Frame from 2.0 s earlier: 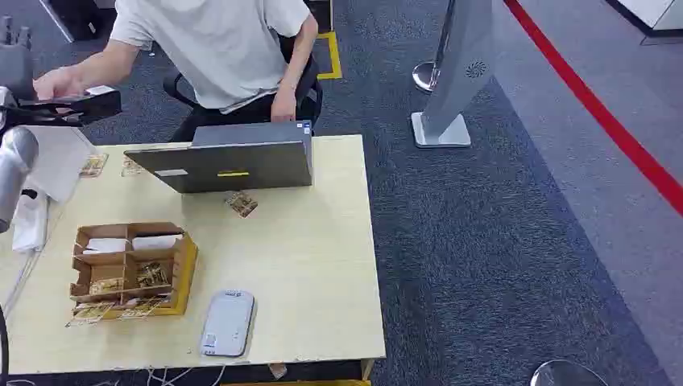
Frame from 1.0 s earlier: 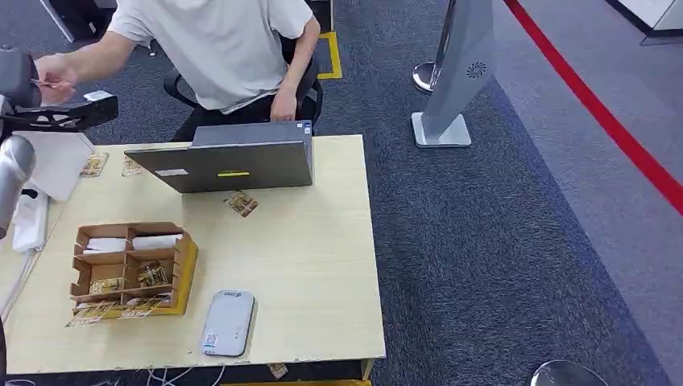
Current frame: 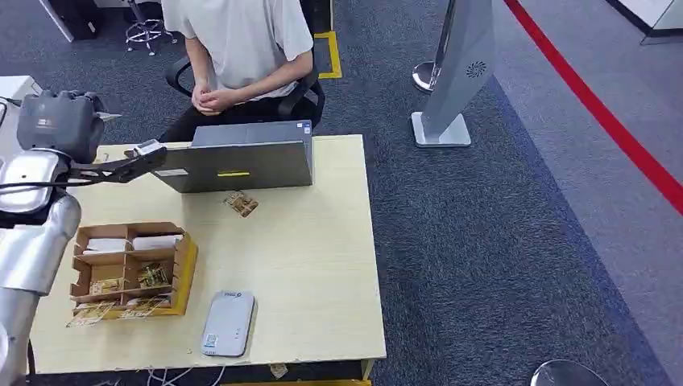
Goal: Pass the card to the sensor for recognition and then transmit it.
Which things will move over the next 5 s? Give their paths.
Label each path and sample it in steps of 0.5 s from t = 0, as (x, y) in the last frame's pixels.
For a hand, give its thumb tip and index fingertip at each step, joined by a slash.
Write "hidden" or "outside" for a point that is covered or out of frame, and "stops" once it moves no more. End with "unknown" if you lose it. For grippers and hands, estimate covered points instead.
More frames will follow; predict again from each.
white card: (105, 116) (137, 150) (170, 183) (207, 237) (246, 296) (245, 303) hidden hidden hidden hidden (223, 275)
robot hand: (97, 121)/(95, 109) (128, 156)/(128, 145) (158, 191)/(161, 181) (198, 244)/(203, 233) (241, 302)/(248, 289) (243, 306)/(253, 294) (232, 303)/(242, 292) (230, 309)/(239, 298) (239, 323)/(249, 313) (249, 338)/(259, 328) (223, 286)/(230, 273)
human hand on the left: (206, 97)/(202, 109) (211, 93)/(206, 106) (216, 89)/(210, 103) (208, 82)/(204, 101) (196, 74)/(195, 100) (199, 74)/(191, 101) (200, 77)/(189, 103) (204, 82)/(190, 107) (209, 89)/(191, 113) (215, 95)/(193, 118) (220, 100)/(187, 116)

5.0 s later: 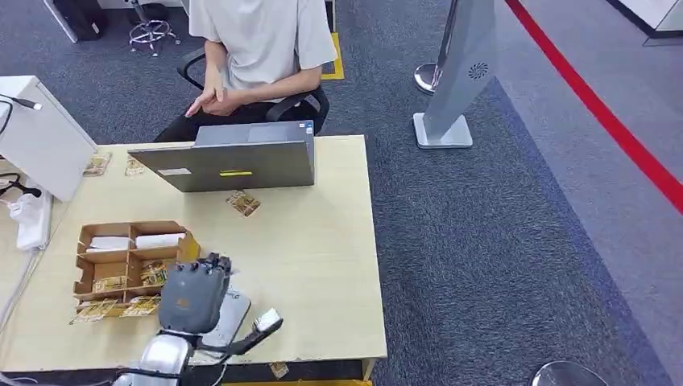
white card: (223, 275) (191, 198) (119, 122) (81, 81) hidden hidden (158, 148) hidden hidden hidden hidden
robot hand: (220, 279)/(226, 267) (184, 205)/(189, 193) (112, 128)/(115, 112) (71, 88)/(72, 69) (66, 89)/(65, 66) (87, 113)/(80, 53) (140, 171)/(133, 100) (155, 217)/(147, 149) (171, 263)/(161, 199) (179, 298)/(167, 236) (174, 309)/(160, 249)
human hand on the left: (220, 100)/(187, 115) (199, 97)/(149, 101) (147, 80)/(92, 69) (105, 75)/(61, 55) (77, 87)/(60, 62) (100, 113)/(92, 106) (170, 139)/(158, 143) (193, 123)/(183, 131) (217, 106)/(207, 119) (236, 94)/(226, 110) (236, 103)/(230, 118)
human hand on the right: (208, 100)/(203, 110) (205, 100)/(206, 107) (205, 100)/(206, 107) (205, 101)/(206, 108) (204, 101)/(206, 108) (204, 101)/(205, 108) (204, 102)/(204, 109) (208, 106)/(206, 113) (212, 109)/(208, 117) (216, 115)/(212, 122) (226, 112)/(226, 124)

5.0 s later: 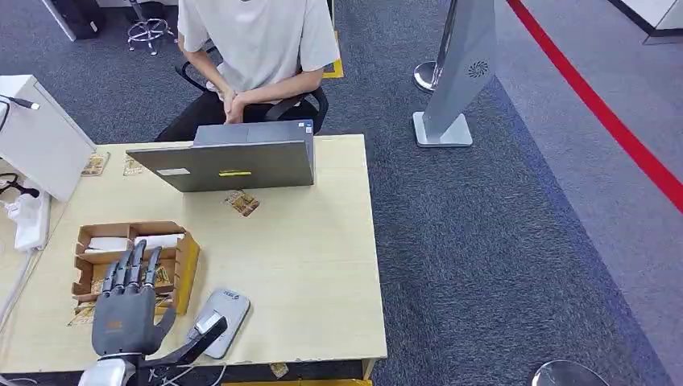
robot hand: (173, 307)/(159, 247) (184, 333)/(174, 272) (164, 329)/(150, 268) (144, 325)/(125, 264) (141, 320)/(122, 260) (155, 314)/(138, 255) stops
human hand on the right: (226, 112)/(226, 124) (222, 116)/(217, 124) (218, 112)/(212, 119) (214, 107)/(207, 115) (212, 106)/(205, 113) (212, 107)/(206, 114) (212, 107)/(206, 114) (213, 107)/(208, 115) (215, 109)/(210, 116) stops

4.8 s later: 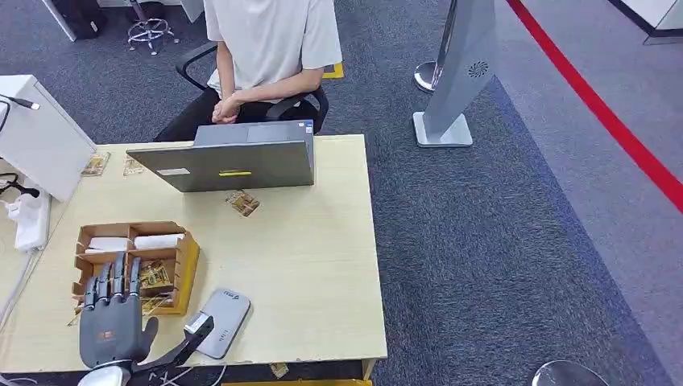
gold patterned card: (144, 306) (144, 306) hidden hidden hidden hidden hidden hidden hidden (109, 123) (117, 155)
robot hand: (153, 318)/(137, 257) (155, 316)/(141, 262) (150, 313)/(144, 277) (145, 310)/(147, 291) (126, 267)/(129, 252) (104, 213)/(105, 199) (81, 160)/(82, 146) (17, 86)/(16, 68) (8, 78)/(3, 53) (15, 104)/(15, 83) outside
human hand on the left: (231, 108)/(218, 121) (231, 108)/(219, 122) (231, 108)/(218, 122) (231, 108)/(218, 122) (206, 119)/(187, 132) (174, 132)/(148, 144) (143, 146)/(110, 157) (81, 108)/(40, 85) (58, 85)/(10, 58) (89, 103)/(61, 96) (110, 148)/(99, 154)
human hand on the right: (218, 107)/(213, 117) (219, 108)/(215, 119) (218, 108)/(214, 119) (217, 108)/(213, 119) (214, 108)/(212, 119) (210, 109)/(211, 118) (207, 110)/(210, 117) (205, 111)/(209, 117) (205, 112)/(209, 118) stops

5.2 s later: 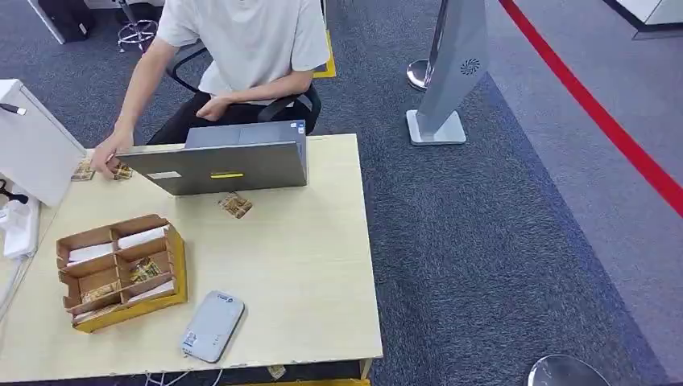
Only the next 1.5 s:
human hand on the left: (115, 167)/(109, 177) (127, 166)/(118, 175) (128, 163)/(117, 175) (133, 161)/(125, 172)

